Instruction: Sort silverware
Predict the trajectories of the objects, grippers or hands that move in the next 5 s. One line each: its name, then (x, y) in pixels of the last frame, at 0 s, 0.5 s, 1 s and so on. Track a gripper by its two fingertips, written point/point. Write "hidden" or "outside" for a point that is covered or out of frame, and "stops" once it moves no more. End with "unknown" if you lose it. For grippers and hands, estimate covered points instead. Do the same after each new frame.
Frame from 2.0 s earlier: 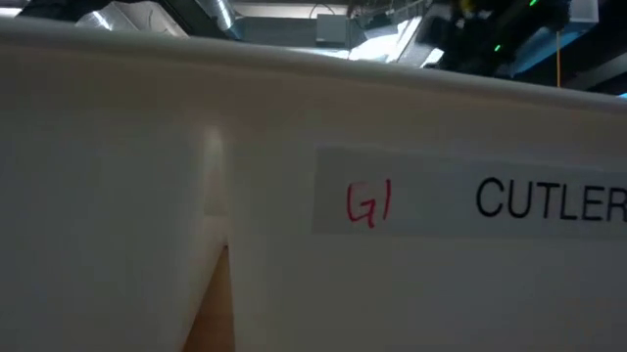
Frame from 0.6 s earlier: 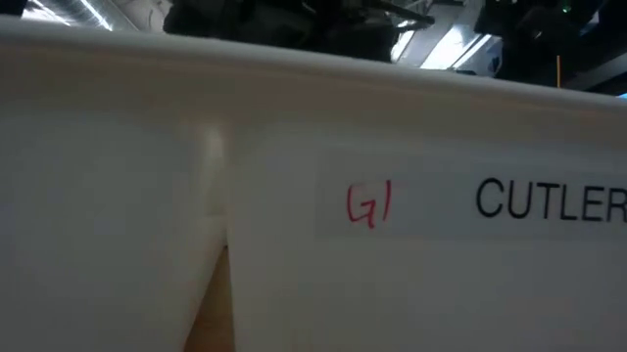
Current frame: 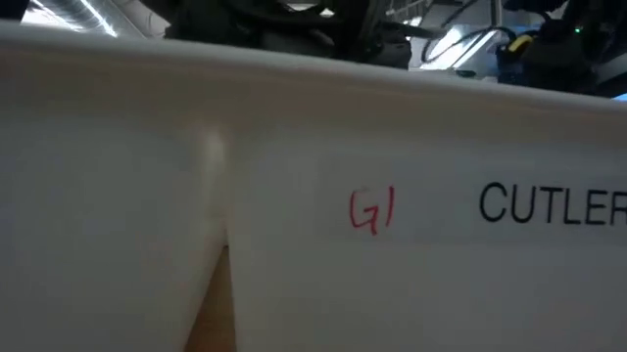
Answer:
left gripper: (343, 152)/(387, 152) (358, 161)/(387, 161) (372, 147)/(397, 147) (377, 137)/(402, 137) (371, 130)/(395, 130) (363, 122)/(385, 122) (348, 122)/(367, 122) outside outside outside outside
right gripper: (524, 147)/(554, 147) (544, 171)/(573, 171) (558, 176)/(588, 176) (558, 181)/(588, 181) (558, 181)/(588, 181) (554, 176)/(582, 177) (518, 145)/(541, 150) (462, 110)/(482, 115) (468, 117)/(490, 122) (513, 145)/(539, 148) (551, 173)/(580, 173)

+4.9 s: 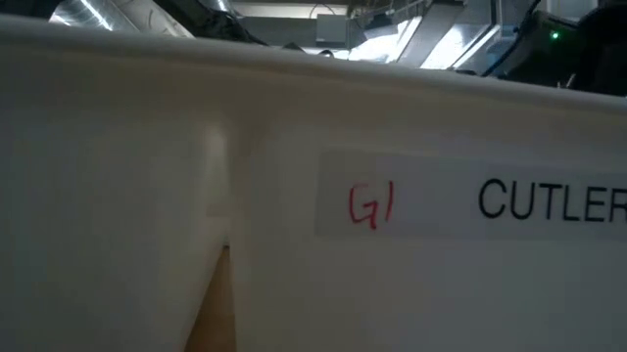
left gripper: outside outside outside outside outside (328, 122)/(358, 122) (328, 117)/(358, 117) (328, 117)/(358, 117) (336, 118)/(365, 118) (354, 120)/(383, 120) (372, 122)/(402, 122)
right gripper: (549, 171)/(578, 171) (558, 181)/(588, 181) (558, 181)/(588, 181) (560, 183)/(590, 183) (562, 186)/(592, 186) (554, 191)/(583, 191) (545, 196)/(574, 196) (537, 194)/(567, 194) (530, 189)/(559, 189) (527, 185)/(556, 185) (524, 181)/(554, 181)

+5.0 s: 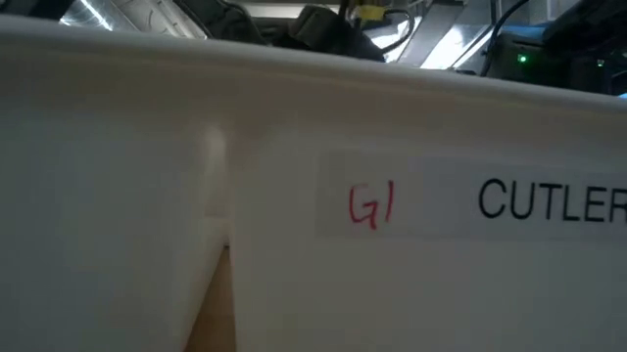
left gripper: (372, 122)/(402, 122) (397, 114)/(426, 114) (435, 119)/(465, 119) (456, 126)/(486, 126) (467, 119)/(497, 119) (451, 127)/(480, 127) (428, 127)/(458, 127) (413, 127)/(443, 127) (397, 119)/(425, 119) (373, 105)/(398, 105) (356, 91)/(380, 91)
right gripper: (524, 181)/(554, 181) (524, 181)/(554, 181) (523, 178)/(553, 178) (528, 176)/(557, 176) (540, 171)/(570, 171) (541, 154)/(570, 154) (548, 168)/(577, 168) (544, 175)/(574, 175) (503, 175)/(532, 180) (449, 168)/(478, 173) (421, 154)/(451, 159)

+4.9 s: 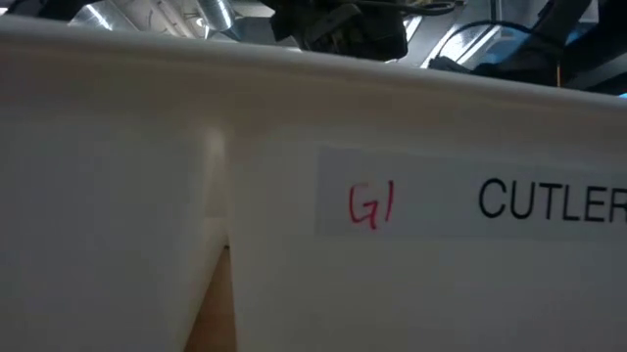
left gripper: (358, 93)/(382, 93) (348, 84)/(370, 84) (356, 68)/(374, 66) (369, 71)/(391, 68) (363, 59)/(400, 63) (374, 56)/(398, 58) (377, 63)/(395, 63) (373, 76)/(392, 76) (357, 70)/(378, 66) (359, 47)/(391, 39) (367, 48)/(380, 47)
right gripper: (421, 156)/(451, 161) (421, 144)/(451, 149) (416, 127)/(446, 132) (410, 112)/(440, 118) (404, 98)/(433, 106) (397, 84)/(423, 92) (398, 81)/(423, 89) (405, 85)/(430, 93) (442, 107)/(466, 111) (478, 128)/(503, 129) (501, 136)/(525, 136)

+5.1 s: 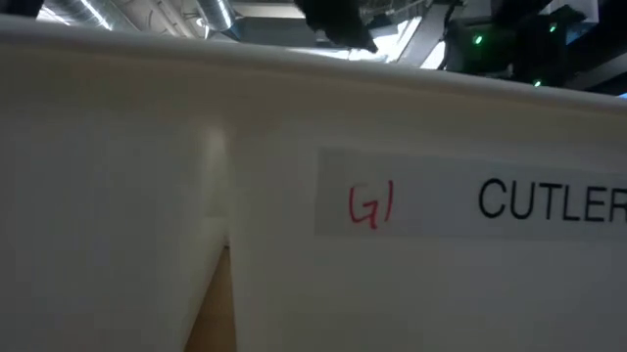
left gripper: (368, 50)/(376, 51) (387, 93)/(407, 93) outside outside outside outside outside outside outside outside outside
right gripper: (505, 137)/(529, 137) (534, 142)/(558, 142) (524, 127)/(549, 127) (524, 122)/(549, 122) (524, 122)/(549, 122) (524, 122)/(549, 122) (524, 122)/(549, 122) (524, 122)/(549, 122) (508, 102)/(532, 106) (495, 59)/(529, 63) (487, 80)/(509, 85)

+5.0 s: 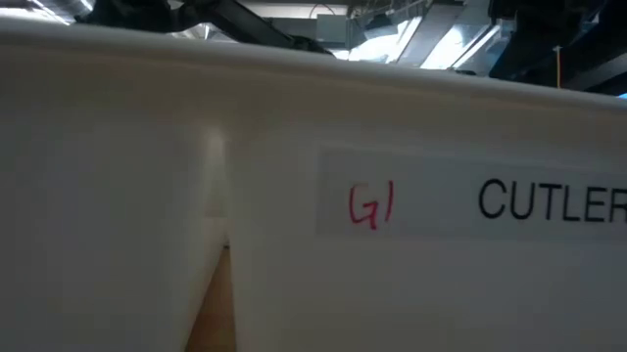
right gripper: (487, 80)/(509, 85) (487, 83)/(509, 88) (487, 83)/(509, 88) (487, 83)/(509, 88) (488, 82)/(510, 87) (488, 83)/(510, 88) (488, 83)/(510, 88) (488, 83)/(510, 88) (490, 76)/(517, 82) (495, 57)/(532, 66) (501, 44)/(543, 56)

